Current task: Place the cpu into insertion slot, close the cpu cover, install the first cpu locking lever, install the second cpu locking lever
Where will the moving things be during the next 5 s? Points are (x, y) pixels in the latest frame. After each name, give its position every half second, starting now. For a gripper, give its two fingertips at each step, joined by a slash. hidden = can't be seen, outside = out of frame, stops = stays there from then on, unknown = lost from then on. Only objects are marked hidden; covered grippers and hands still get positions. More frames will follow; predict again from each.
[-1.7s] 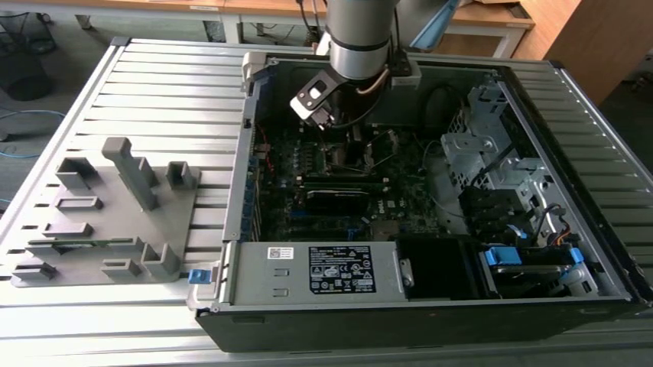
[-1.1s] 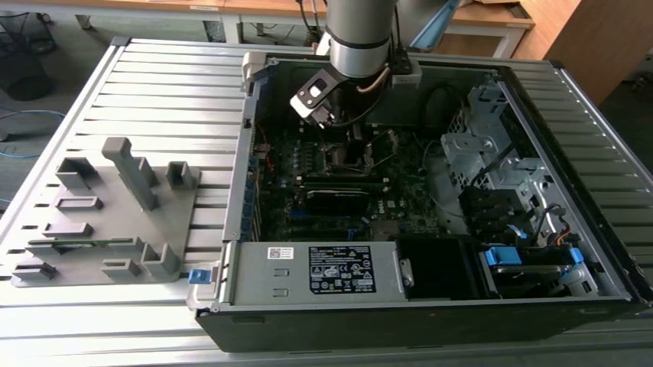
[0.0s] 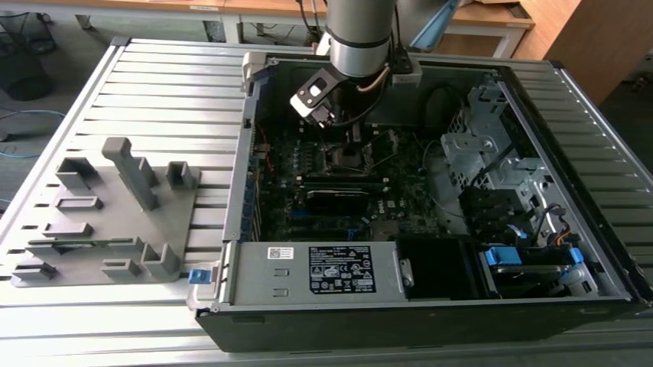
gripper: (349, 167)/(348, 158) (349, 163)/(349, 162) (349, 163)/(349, 162) (349, 162)/(349, 162) (349, 162)/(348, 162) (348, 162)/(348, 162) (348, 162)/(348, 162) (349, 160)/(349, 159) (350, 153)/(350, 153) (351, 149)/(351, 149) (351, 146)/(351, 146)

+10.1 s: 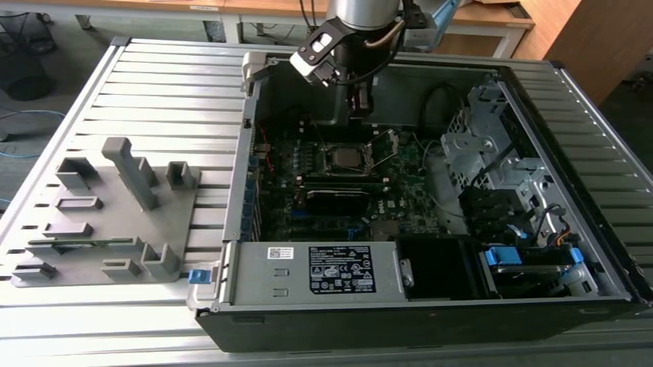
gripper: (353, 139)/(353, 139) (355, 139)/(355, 139) (360, 139)/(359, 139) (362, 139)/(362, 139) (363, 139)/(363, 139) stops

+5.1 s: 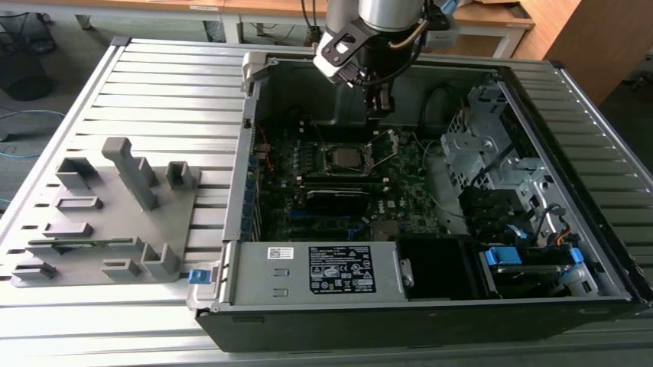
gripper: (369, 139)/(368, 138) (371, 139)/(371, 138) (375, 139)/(375, 138) (378, 139)/(378, 138) stops

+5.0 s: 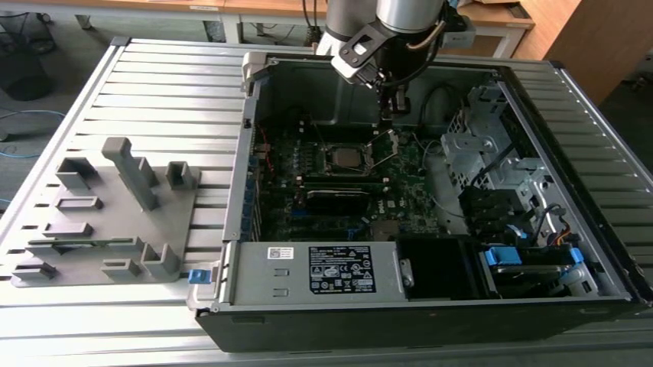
gripper: (382, 139)/(382, 138) (382, 139)/(382, 138) (383, 139)/(383, 138) (383, 139)/(383, 138) (384, 139)/(383, 138) (384, 139)/(384, 138) (384, 139)/(384, 138) (384, 139)/(384, 138) (387, 139)/(387, 139) (394, 139)/(394, 139) (398, 139)/(398, 139)

